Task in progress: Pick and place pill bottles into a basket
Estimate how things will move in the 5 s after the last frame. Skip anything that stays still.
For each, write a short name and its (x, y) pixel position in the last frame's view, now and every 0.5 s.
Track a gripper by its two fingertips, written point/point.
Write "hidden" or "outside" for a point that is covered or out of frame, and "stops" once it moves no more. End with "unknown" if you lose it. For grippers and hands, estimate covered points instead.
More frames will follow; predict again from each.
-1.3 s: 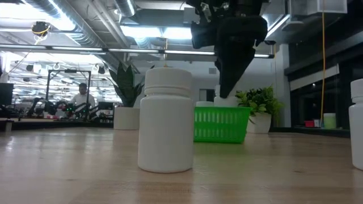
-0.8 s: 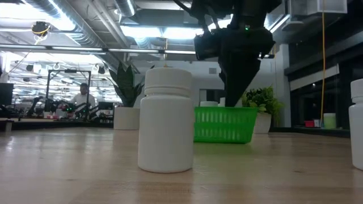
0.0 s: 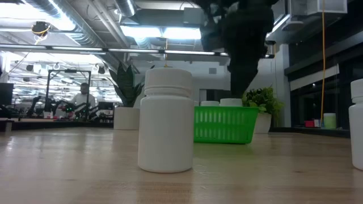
white pill bottle: (166, 120) (166, 120) (166, 120) (166, 120) (166, 120) (166, 120) (166, 120) (166, 120) (167, 107) (187, 62) (196, 71)
robot's left gripper: outside outside (139, 3)/outside (145, 50)/(131, 36) (165, 50)/outside (189, 66)/(171, 25) (188, 109)/(170, 86) (185, 118)/(171, 100) (173, 110)/(162, 99) (194, 63)/(192, 54) (201, 72)/(200, 66)
robot's right gripper: (233, 96)/(234, 103) outside/(243, 7) outside outside outside outside outside outside outside outside outside

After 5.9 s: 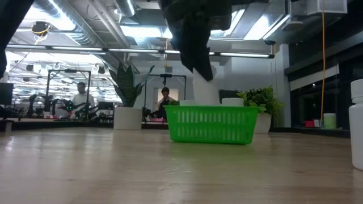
white pill bottle: (206, 89) (205, 104) (204, 119) stops
robot's left gripper: (211, 84)/(211, 79) (210, 95)/(210, 91) (211, 98)/(211, 93) (217, 57)/(217, 49) (200, 12)/(205, 7) outside outside outside outside outside outside
robot's right gripper: outside outside outside outside outside outside/(311, 44) outside/(343, 101) outside/(356, 107) outside outside outside

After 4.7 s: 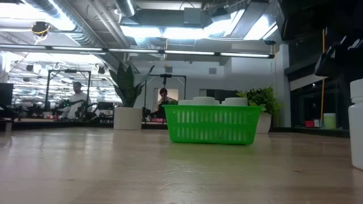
white pill bottle: (361, 124) (359, 121) (353, 102) (228, 32) (213, 40) (205, 46) (180, 40) (177, 39) (177, 39) (174, 37) (172, 35)
robot's left gripper: outside outside outside outside outside outside outside outside (60, 9)/outside (75, 42)/(63, 27) (76, 41)/(62, 31)
robot's right gripper: outside outside outside/(355, 107) (231, 21)/(227, 36) (214, 31)/(210, 40) (206, 42)/(203, 48) (180, 31)/(178, 38) (176, 31)/(176, 38) (177, 32)/(176, 38) (175, 30)/(175, 37) (169, 25)/(169, 32)

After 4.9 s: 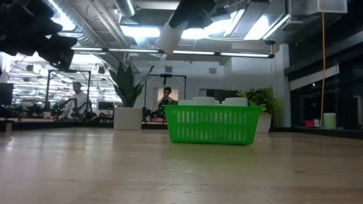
white pill bottle: (204, 120) (204, 120) (204, 120) (204, 120) (204, 120) (205, 120) (208, 120) (212, 119) stops
white pill bottle: (171, 35) (173, 38) (184, 52) (187, 67) (184, 78) (186, 86) (189, 91) (192, 97) (193, 97) (191, 96) (188, 109)
robot's left gripper: (75, 41)/(61, 30) (76, 40)/(61, 32) (92, 50)/(84, 44) (97, 50)/(92, 44) stops
robot's right gripper: (171, 26)/(171, 33) (169, 25)/(169, 31) (183, 48)/(181, 53) (186, 47)/(182, 54) (185, 75)/(180, 80) (186, 80)/(183, 84) (188, 80)/(184, 85) (193, 91)/(189, 95) (194, 90)/(189, 95) (191, 88)/(185, 93) (189, 87)/(182, 92)

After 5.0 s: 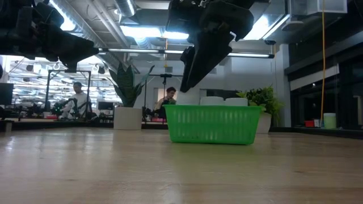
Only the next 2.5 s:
white pill bottle: (188, 109) (187, 116) (187, 120) stops
robot's right gripper: (189, 87)/(182, 92) (171, 55)/(166, 62) outside outside (253, 17)/(247, 30) (278, 26)/(268, 40)

